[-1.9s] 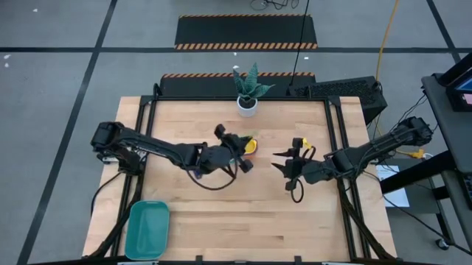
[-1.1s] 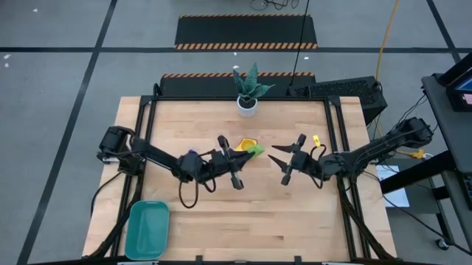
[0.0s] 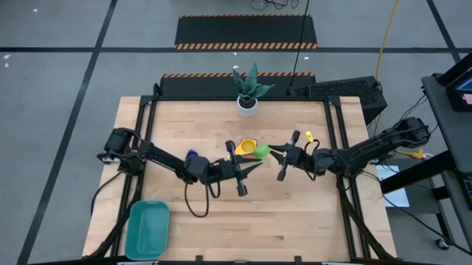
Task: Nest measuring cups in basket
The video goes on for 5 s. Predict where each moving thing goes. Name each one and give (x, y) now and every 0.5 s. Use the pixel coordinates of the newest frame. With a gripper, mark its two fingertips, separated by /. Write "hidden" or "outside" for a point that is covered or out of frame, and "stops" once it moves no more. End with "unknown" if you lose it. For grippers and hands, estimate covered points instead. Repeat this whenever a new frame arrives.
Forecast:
green measuring cup: (261, 153) (267, 149) (267, 147) (266, 147) (266, 148) (266, 148) (263, 150) (251, 150) (246, 147) stops
robot's left gripper: (262, 160)/(262, 162) (245, 146)/(252, 157) (245, 151)/(249, 162) (251, 152)/(254, 163) (256, 150)/(258, 161) (257, 154)/(258, 159) (254, 159)/(254, 159) (240, 158)/(240, 158) (239, 158)/(239, 159) (239, 155)/(240, 155) (240, 155)/(240, 155)
robot's right gripper: (265, 148)/(265, 147) (275, 142)/(275, 142) (276, 140)/(276, 140) (276, 141)/(276, 141) (276, 142)/(276, 142) (276, 142)/(276, 142) (276, 144)/(278, 141) (286, 144)/(288, 139) stops

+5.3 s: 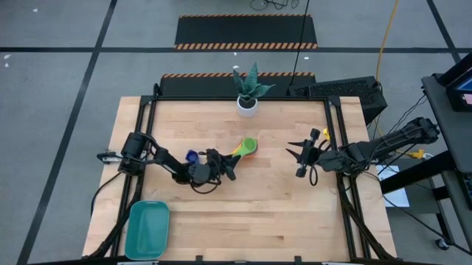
robot's left gripper: (239, 154)/(241, 156) (233, 152)/(238, 156) (235, 158)/(243, 167) (233, 152)/(246, 164) (235, 154)/(243, 162) (238, 158)/(242, 162) (236, 159)/(243, 166) (220, 164)/(228, 172) (201, 168)/(210, 173) (189, 167)/(199, 172) (185, 172)/(196, 174)

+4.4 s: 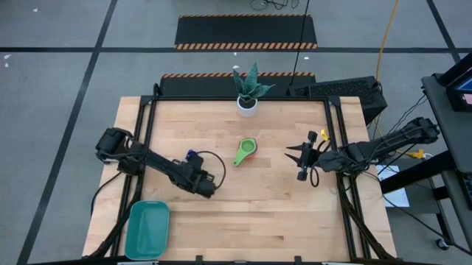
dark blue measuring cup: (194, 161) (193, 162) (192, 161) (189, 161) (188, 163) (191, 163) (197, 162) (203, 161) (217, 155) (239, 143) (249, 139)
robot's left gripper: (191, 166)/(201, 171) (185, 171)/(196, 174) (191, 169)/(202, 170) (187, 171)/(198, 172) (183, 170)/(194, 171) (184, 172)/(195, 172) (188, 171)/(194, 173) (193, 172)/(200, 173) (209, 163)/(216, 166) (234, 147)/(240, 151) (244, 146)/(249, 150)

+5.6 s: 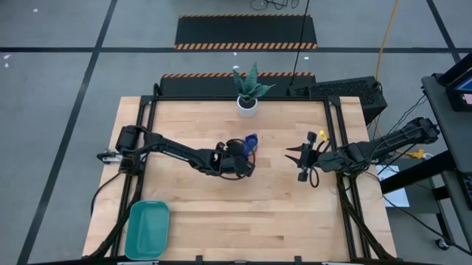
green measuring cup: (246, 149) (247, 148) (249, 146) (249, 146) (251, 146) stops

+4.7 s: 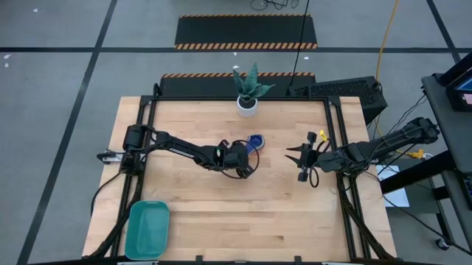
green measuring cup: (253, 144) (254, 145) (256, 155) (253, 173) (243, 184) (242, 172) (243, 169) (243, 168) (243, 168) (244, 168) (246, 167)
dark blue measuring cup: (252, 144) (253, 146) (255, 156) (252, 173) (241, 184) (239, 171) (241, 168) (242, 166) (242, 165) (244, 165) (246, 165)
yellow measuring cup: (253, 144) (254, 146) (256, 156) (253, 173) (243, 184) (243, 173) (243, 171) (243, 169) (243, 169) (244, 169) (246, 168)
red-orange measuring cup stack: (253, 146) (254, 148) (256, 158) (254, 175) (244, 185) (243, 175) (243, 173) stops
robot's left gripper: (242, 153)/(247, 158) (242, 153)/(247, 158) (242, 158)/(244, 164) (237, 174)/(238, 181) (225, 180)/(224, 186) (224, 166)/(223, 176) (225, 154)/(227, 164) (230, 149)/(233, 158) (227, 157)/(230, 167) (228, 151)/(231, 160) (238, 149)/(241, 159)
robot's right gripper: (285, 154)/(287, 149) (285, 154)/(287, 149) (285, 154)/(287, 149) (285, 155)/(287, 150) (285, 156)/(286, 151) (278, 158)/(280, 153) (259, 168)/(259, 164) (256, 169)/(257, 165) (253, 172)/(254, 167) stops

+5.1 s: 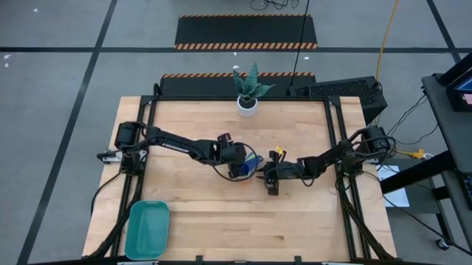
robot's left gripper: (238, 150)/(240, 159) (230, 152)/(233, 162) (229, 150)/(233, 159) (229, 151)/(233, 160) (229, 151)/(233, 160) (230, 151)/(234, 160) (232, 161)/(236, 170) (227, 187)/(233, 197) (224, 202)/(230, 212) (225, 185)/(229, 196) (221, 137)/(227, 147)
robot's right gripper: (255, 176)/(255, 171) (258, 173)/(259, 168) (257, 162)/(257, 160) (255, 158)/(255, 157) (255, 160)/(255, 160) (254, 157)/(254, 156) (259, 164)/(259, 163) (265, 195)/(265, 194) (271, 206)/(271, 205) (265, 186)/(265, 185) (268, 169)/(268, 168)

